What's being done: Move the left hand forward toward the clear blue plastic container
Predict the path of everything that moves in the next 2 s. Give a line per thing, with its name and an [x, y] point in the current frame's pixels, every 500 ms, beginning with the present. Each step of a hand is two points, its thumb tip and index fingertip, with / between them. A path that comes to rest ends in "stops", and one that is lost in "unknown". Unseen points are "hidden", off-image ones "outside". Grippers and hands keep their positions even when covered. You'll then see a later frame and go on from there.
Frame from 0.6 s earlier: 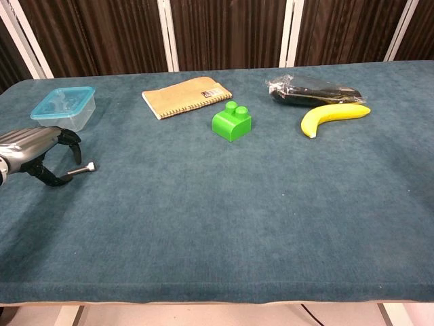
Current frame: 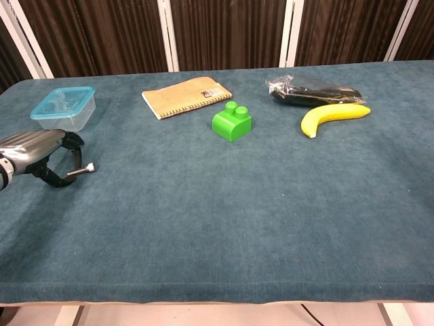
silver metal bolt: [82, 170] [82, 168] [86, 164] [91, 160] [93, 157]
left robot hand: [75, 178]/[77, 171] [75, 173]/[75, 167] [79, 166]/[79, 160] [86, 161]/[86, 154] [87, 157]/[95, 142]

